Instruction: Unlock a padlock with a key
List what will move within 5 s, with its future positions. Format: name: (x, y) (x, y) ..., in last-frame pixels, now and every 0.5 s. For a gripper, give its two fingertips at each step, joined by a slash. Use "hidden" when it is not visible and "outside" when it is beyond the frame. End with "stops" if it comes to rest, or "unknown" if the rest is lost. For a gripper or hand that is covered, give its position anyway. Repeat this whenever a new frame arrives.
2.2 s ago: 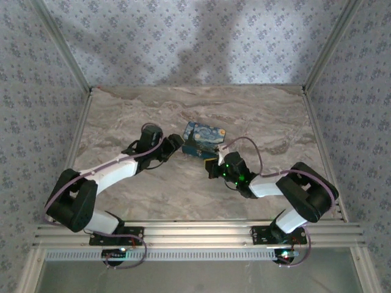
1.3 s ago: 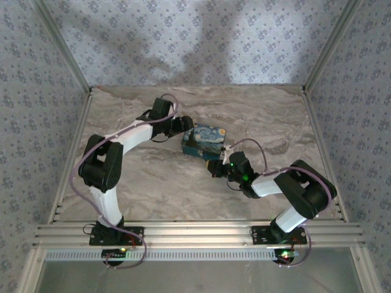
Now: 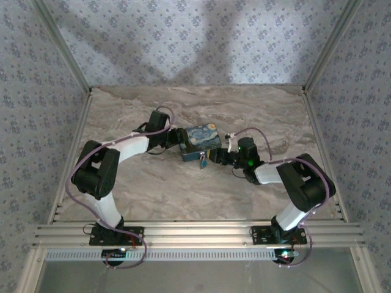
small blue padlock with key: (203, 162) (203, 162) (203, 162) (202, 162) (202, 162) (202, 162) (202, 161) (204, 159) (207, 157) (209, 154) (218, 157)
robot's right gripper: (207, 151)/(213, 150) (205, 156)/(211, 155) (200, 157)/(206, 156) (199, 157)/(204, 157) (200, 157)/(203, 157) (202, 157)/(203, 157) (203, 157)/(203, 157) (205, 155)/(206, 155) (208, 152)/(209, 153) (212, 148)/(213, 148) (219, 145)/(220, 145)

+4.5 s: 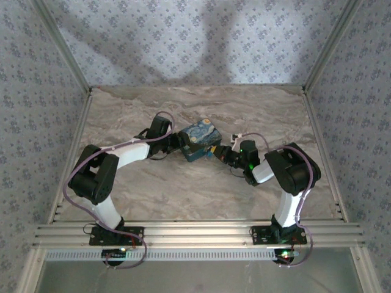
small blue padlock with key: (209, 154) (218, 157) (227, 159) (231, 182) (227, 190) stops
robot's left gripper: (178, 145)/(188, 140) (173, 145)/(185, 139) (149, 135)/(166, 128) (137, 135)/(155, 127) (137, 136)/(155, 127) (138, 136)/(156, 128) (137, 137)/(155, 129) (136, 137)/(154, 129) (134, 137)/(153, 128) (126, 138)/(146, 129) (104, 142)/(125, 132)
robot's right gripper: (212, 148)/(213, 148) (219, 145)/(219, 145) (229, 152)/(229, 152) (232, 176)/(233, 176) (226, 184)/(227, 184) (221, 182)/(223, 183) (218, 181)/(224, 182) (223, 170)/(234, 171) (237, 152)/(254, 153) (264, 139)/(286, 142) (269, 145)/(291, 149)

